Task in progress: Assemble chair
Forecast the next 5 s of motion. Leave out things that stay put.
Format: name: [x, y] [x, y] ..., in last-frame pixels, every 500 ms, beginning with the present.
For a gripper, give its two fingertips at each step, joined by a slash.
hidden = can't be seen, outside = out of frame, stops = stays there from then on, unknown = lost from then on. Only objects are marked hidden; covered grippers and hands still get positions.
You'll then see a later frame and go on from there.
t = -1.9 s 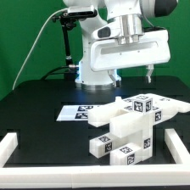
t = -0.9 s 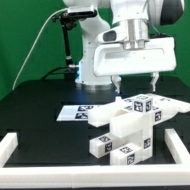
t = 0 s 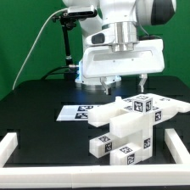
gripper: [112, 95]/[138, 92] [110, 95]/[135, 94] [113, 102]/[138, 100] [116, 105]/[143, 103] [116, 100]/[143, 97] [115, 109]/[141, 108] [116, 112]/[142, 111] [116, 114]/[141, 113] [129, 121]/[154, 120] [132, 127]/[159, 127] [134, 128]/[158, 127]

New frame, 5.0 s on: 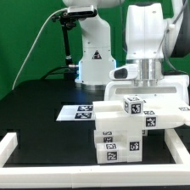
white cube nut with tags: [142, 129] [146, 129] [146, 129] [144, 121] [136, 100] [129, 79] [130, 80] [128, 87] [127, 90] [126, 93] [126, 93]
gripper: [134, 128]/[158, 127] [140, 128]/[152, 127] [140, 128]/[152, 127] [139, 124]/[151, 123] [115, 103]/[126, 103] [118, 78]/[130, 77] [124, 80]/[137, 79] [121, 87]/[134, 87] [120, 92]/[133, 91] [119, 94]/[132, 93] [111, 95]/[140, 93]

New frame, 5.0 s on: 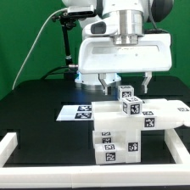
white cube nut with tags: [126, 93] [126, 93] [126, 93] [126, 94] [126, 94] [124, 94] [123, 94] [122, 94] [122, 94] [119, 94] [120, 94]
gripper: [111, 95]/[140, 93] [111, 92]/[140, 90] [111, 94]/[141, 92] [120, 93]/[133, 92] [120, 93]/[133, 93] [120, 93]/[132, 93] [117, 93]/[126, 94] [112, 92]/[137, 93] [104, 96]/[134, 93] [113, 95]/[126, 94] [115, 94]/[127, 95]

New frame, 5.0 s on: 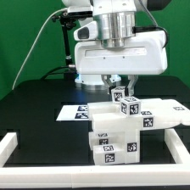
white cube nut with tags: [120, 94] [121, 94] [122, 95] [122, 95] [122, 95] [120, 95] [121, 95] [122, 95] stops
gripper: [115, 94]/[127, 95] [117, 94]/[125, 95] [113, 94]/[129, 96] [107, 96]/[137, 94] [113, 96]/[128, 95] [116, 96]/[127, 96] [120, 95]/[128, 96] [113, 93]/[138, 96] [109, 95]/[138, 92] [112, 97]/[135, 93] [118, 96]/[131, 95]

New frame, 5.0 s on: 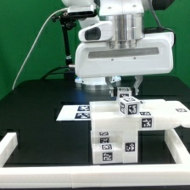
white chair assembly: [132, 127] [132, 127] [131, 128] [131, 128] [131, 129] [130, 129] [129, 129] [129, 130] [125, 130] [123, 131] [123, 131]
white cube nut with tags: [124, 95] [122, 96] [122, 96] [122, 96] [122, 97] [120, 97] [118, 98] stops
gripper: [118, 96]/[131, 95] [116, 96]/[127, 97] [116, 96]/[128, 97] [107, 97]/[137, 95] [110, 98]/[138, 94] [118, 97]/[133, 96] [115, 97]/[128, 97] [116, 97]/[125, 98] [117, 97]/[121, 99] [115, 97]/[124, 100] [106, 96]/[134, 96]

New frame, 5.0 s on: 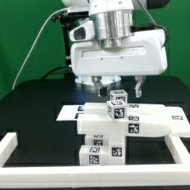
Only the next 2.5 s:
white chair assembly: [123, 131] [123, 131] [121, 130] [120, 130] [118, 130] [118, 130]
gripper: [106, 96]/[134, 96] [102, 102]/[133, 100] [112, 102]/[125, 101] [113, 101]/[125, 101] [111, 101]/[127, 101] [104, 88]/[131, 87]

